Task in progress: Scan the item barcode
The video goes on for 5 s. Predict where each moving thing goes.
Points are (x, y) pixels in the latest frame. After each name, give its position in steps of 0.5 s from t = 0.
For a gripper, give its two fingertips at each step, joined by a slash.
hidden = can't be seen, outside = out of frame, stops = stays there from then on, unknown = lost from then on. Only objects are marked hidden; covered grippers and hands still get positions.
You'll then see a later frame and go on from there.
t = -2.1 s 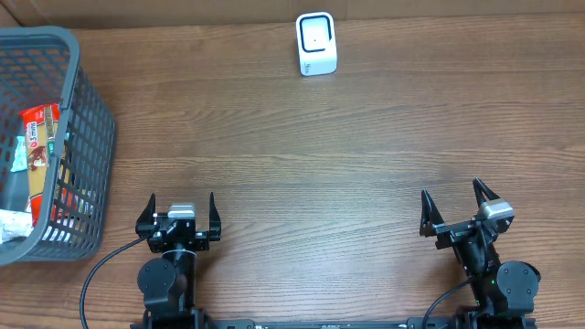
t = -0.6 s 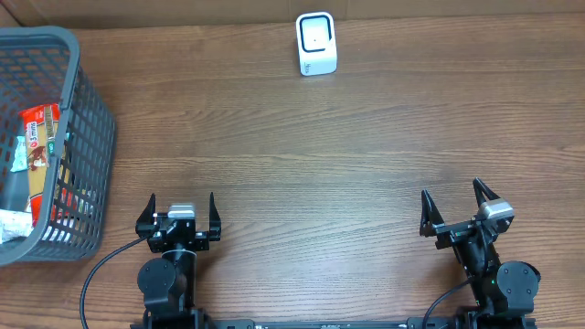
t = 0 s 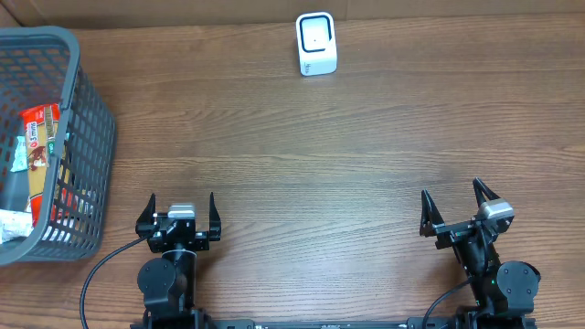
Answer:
orange spaghetti packet: (46, 164) (46, 164) (46, 164) (46, 164) (46, 164) (46, 164) (46, 164) (46, 164) (46, 164) (34, 163) (10, 159)
robot's left gripper: (157, 195)/(206, 195) (161, 193)/(210, 195) (163, 194)/(212, 194) (158, 189)/(208, 188) (160, 158)/(211, 160) (144, 112)/(198, 112) outside/(43, 70) outside/(19, 136) (24, 193)/(61, 165) (53, 174)/(56, 172) outside

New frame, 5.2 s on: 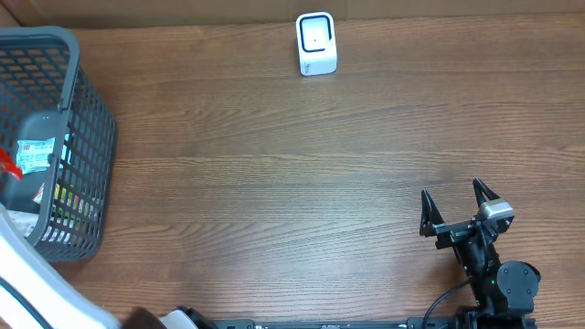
orange spaghetti packet: (2, 157) (132, 131) (262, 104) (307, 111) (331, 126) (331, 148) (328, 156) stops
robot's left gripper: outside (159, 77)/(162, 76) (273, 106)/(276, 105) (329, 129)/(332, 129) (333, 141)/(334, 141) (325, 163)/(327, 162) (293, 137)/(337, 137) (44, 134)/(95, 93) outside/(9, 180) (35, 239)/(49, 198) (41, 246)/(54, 211)

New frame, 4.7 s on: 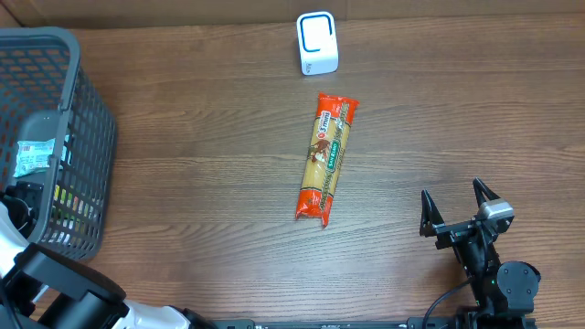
white tube with gold cap: (22, 227) (22, 227) (23, 222) (21, 191) (10, 128) (113, 74) (247, 121) (290, 170) (293, 179) stops
robot's left gripper: (34, 243)/(48, 203) (49, 248)/(60, 218) (55, 236)/(55, 234) (20, 176)/(21, 175) outside (127, 84)/(129, 83) (262, 141)/(263, 141) (285, 181)/(287, 181) (277, 176)/(304, 176) (220, 89)/(257, 83) (67, 106)/(105, 77)

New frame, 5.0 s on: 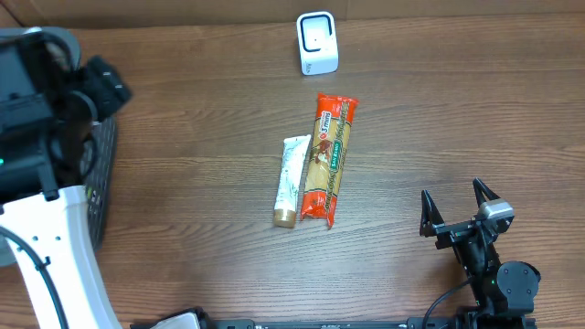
small green pouch: (70, 191) (70, 191) (70, 191) (70, 191) (70, 191) (70, 191) (71, 193) (71, 195) (62, 181) (40, 141) (18, 101)
robot's left gripper: (67, 106)/(105, 77) (28, 127)/(62, 91) (41, 128)/(71, 95) outside outside/(10, 135) (19, 191)/(41, 153) (34, 199)/(58, 162) (57, 212)/(79, 178) (73, 199)/(74, 198) (22, 161)/(23, 160) outside

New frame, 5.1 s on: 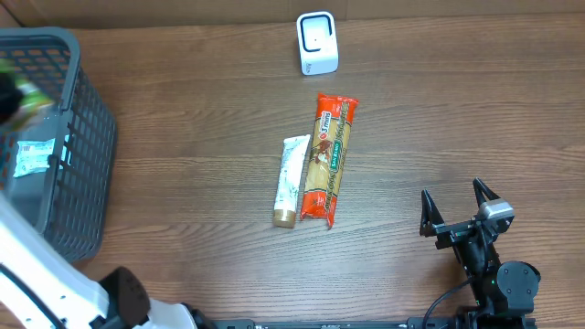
small green pouch: (14, 93) (165, 75) (232, 144) (250, 174) (254, 176) stops
robot's left gripper: (15, 81)/(16, 79) (171, 83)/(172, 83) (237, 152)/(239, 152) (249, 182)/(258, 182) (250, 175)/(276, 173) (221, 82)/(261, 79) (75, 73)/(123, 47) outside (8, 133)/(28, 98) (35, 163)/(53, 130) (49, 171)/(65, 144)

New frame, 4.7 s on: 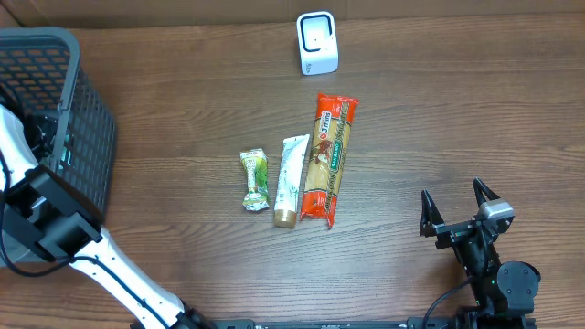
teal packet: (43, 155) (44, 155) (27, 114) (42, 45) (197, 110) (205, 140) (212, 164) stops
robot's left gripper: (43, 170)/(61, 139) (54, 157)/(55, 156) (40, 136)/(41, 136) (42, 65)/(43, 65) (191, 91)/(191, 91) (237, 143)/(238, 143) (225, 154)/(252, 154) (196, 117)/(244, 115) (106, 145)/(156, 124) stops

